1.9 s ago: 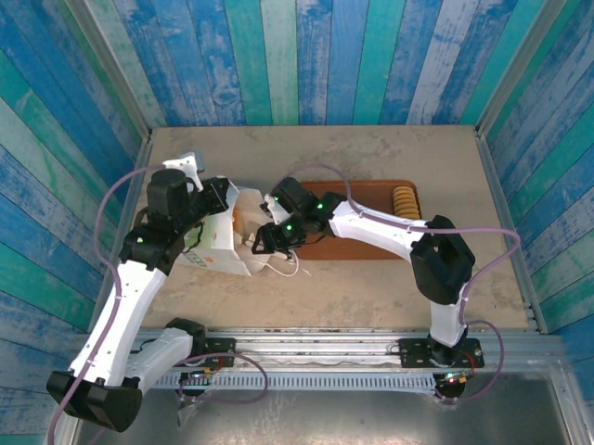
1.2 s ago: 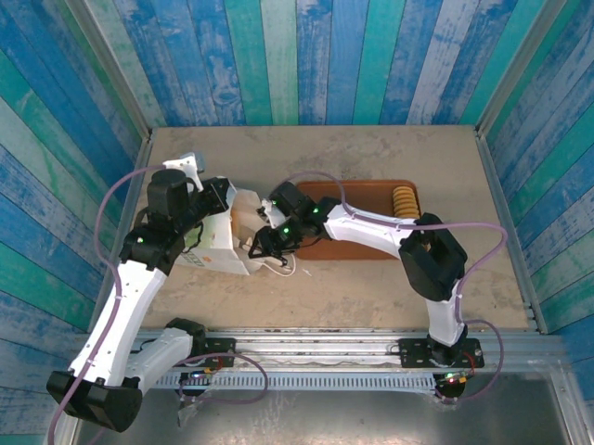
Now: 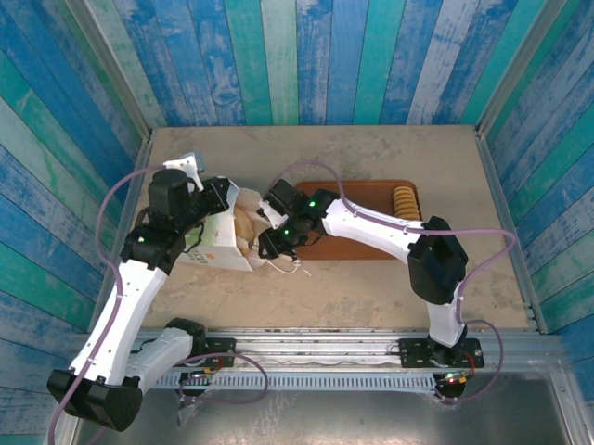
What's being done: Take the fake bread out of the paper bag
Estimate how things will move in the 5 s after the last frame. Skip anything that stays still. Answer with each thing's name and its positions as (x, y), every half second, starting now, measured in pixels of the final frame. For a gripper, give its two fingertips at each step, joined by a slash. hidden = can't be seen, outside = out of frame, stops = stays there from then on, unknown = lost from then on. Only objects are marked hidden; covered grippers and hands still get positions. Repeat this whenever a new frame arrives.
oval bread loaf: (239, 227) (250, 223) (260, 218) (276, 208) (325, 195) (327, 200) (316, 208) (312, 209) stops
white-tipped tongs: (259, 241) (273, 239) (287, 238) (306, 233) (347, 220) (344, 219) (330, 220) (329, 217) (327, 214) (329, 210) (334, 203)
robot's right gripper: (261, 255)/(277, 248) (260, 255)/(271, 249) (284, 247)/(294, 239) (313, 244)/(323, 234) (356, 229)/(368, 221) (343, 237)/(356, 231) (332, 232)/(349, 226) (329, 231)/(344, 227) (324, 227)/(340, 225) (327, 225)/(344, 222) (330, 218)/(347, 215)

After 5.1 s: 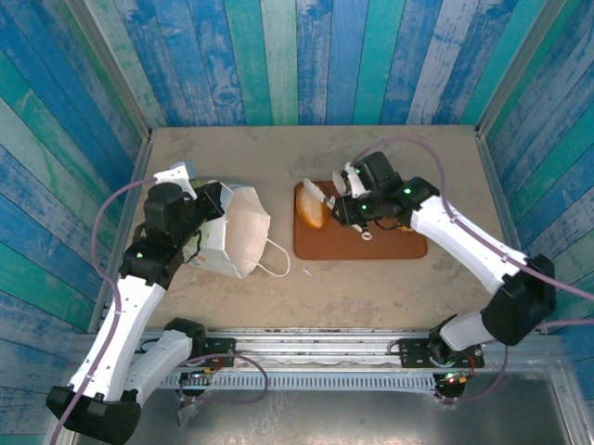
white-tipped tongs: (335, 201) (359, 193) (327, 219) (283, 251) (261, 256) (243, 255) (233, 253) (240, 250) (246, 248) (244, 249) (237, 250)
robot's right gripper: (334, 214)/(351, 210) (360, 209)/(377, 205) (335, 230)/(344, 221) (292, 269)/(300, 258) (272, 276)/(280, 264) (248, 272)/(260, 258) (234, 270)/(245, 259) (253, 259)/(261, 251) (262, 263)/(274, 250) (250, 261)/(263, 247) (247, 263)/(261, 248)

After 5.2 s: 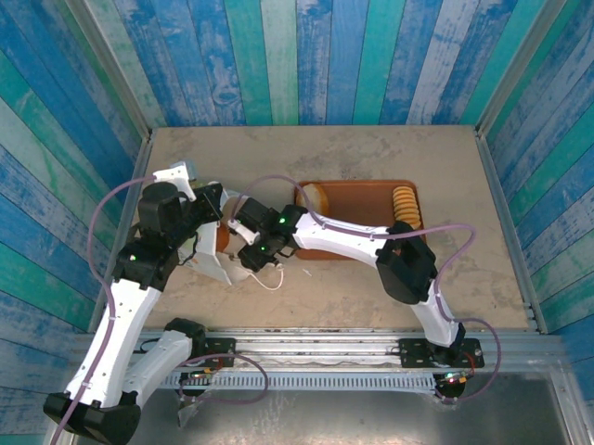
round brown bun: (214, 236) (219, 235) (240, 232) (281, 235) (321, 239) (316, 243) stops
white-tipped tongs: (235, 250) (242, 249) (269, 253) (306, 256) (343, 259) (338, 258) (335, 255) (336, 252) (337, 249) (345, 235) (310, 241)
robot's right gripper: (245, 265)/(258, 251) (251, 262)/(260, 252) (277, 264)/(287, 253) (324, 258)/(335, 248) (347, 273)/(359, 267) (340, 273)/(355, 266) (338, 268)/(356, 260) (339, 268)/(353, 261) (339, 265)/(353, 258) (345, 251)/(360, 243) (315, 259)/(325, 248)

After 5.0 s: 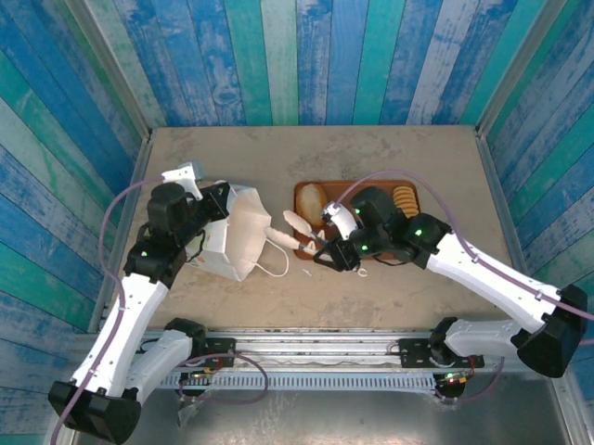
white-tipped tongs: (310, 241) (285, 257) (256, 258) (238, 246) (235, 238) (231, 233) (229, 230) (233, 227) (228, 226) (238, 232) (247, 239)
robot's left gripper: (228, 185)/(228, 185) (226, 186)/(226, 186) (217, 188)/(217, 188) stops
robot's right gripper: (315, 258)/(325, 248) (294, 272)/(304, 259) (269, 273)/(279, 259) (248, 259)/(258, 246) (240, 250)/(254, 244) (230, 243)/(245, 238) (230, 246)/(242, 243) (235, 240)/(245, 236) (223, 237)/(239, 231) (229, 240)/(238, 237) (248, 252)/(256, 248)

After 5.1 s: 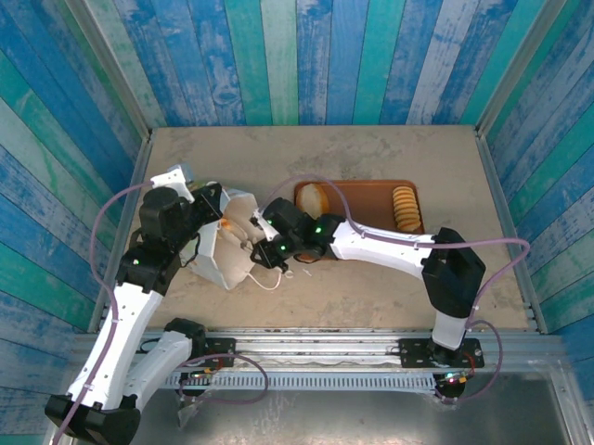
braided orange bread roll: (217, 221) (223, 228) (223, 230) (224, 229) (225, 229) (227, 229) (228, 230) (228, 232) (236, 229) (258, 220) (312, 207)
white-tipped tongs: (249, 240) (250, 247) (245, 248) (244, 243) (247, 243) (250, 243) (250, 244) (249, 245) (261, 247) (295, 245) (342, 238)
robot's right gripper: (252, 258)/(260, 254) (256, 264)/(268, 256) (253, 264)/(267, 254) (253, 259)/(266, 248) (258, 262)/(268, 252) (258, 259)/(267, 251) (261, 260)/(272, 249) (258, 261)/(268, 252) (270, 261)/(278, 252) (299, 262)/(307, 252) (365, 244)/(376, 237)

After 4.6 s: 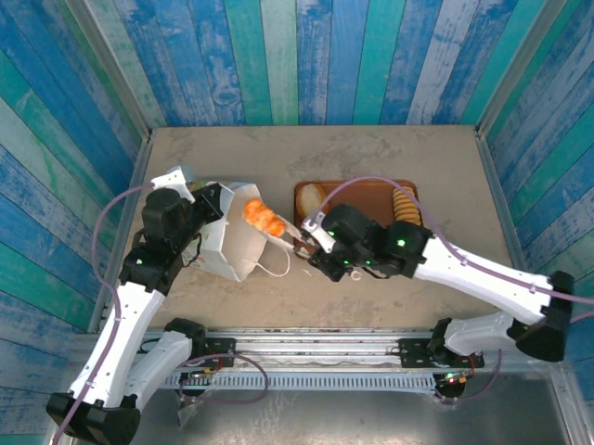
braided orange bread roll: (264, 218) (324, 204) (374, 197) (380, 211) (377, 213) (377, 211) (380, 208) (382, 206) (382, 207) (382, 207) hidden
white-tipped tongs: (303, 245) (352, 236) (392, 230) (394, 235) (390, 234) (389, 230) (391, 224) (393, 218) (389, 205) (353, 207) (305, 228)
robot's left gripper: (219, 186)/(219, 186) (210, 186)/(210, 186) (208, 186)/(208, 186) (208, 187)/(208, 187) (208, 189)/(208, 189) (207, 189)/(207, 189) (206, 189)/(206, 189) (206, 191)/(206, 191) (206, 191)/(207, 191) (207, 191)/(207, 191) (220, 190)/(220, 190)
robot's right gripper: (310, 261)/(318, 251) (378, 239)/(390, 233) (389, 246)/(401, 243) (389, 249)/(403, 249) (385, 247)/(400, 247) (385, 243)/(399, 243) (386, 235)/(399, 235) (388, 233)/(403, 233) (393, 221)/(411, 221) (357, 215)/(368, 212) (296, 259)/(303, 249)

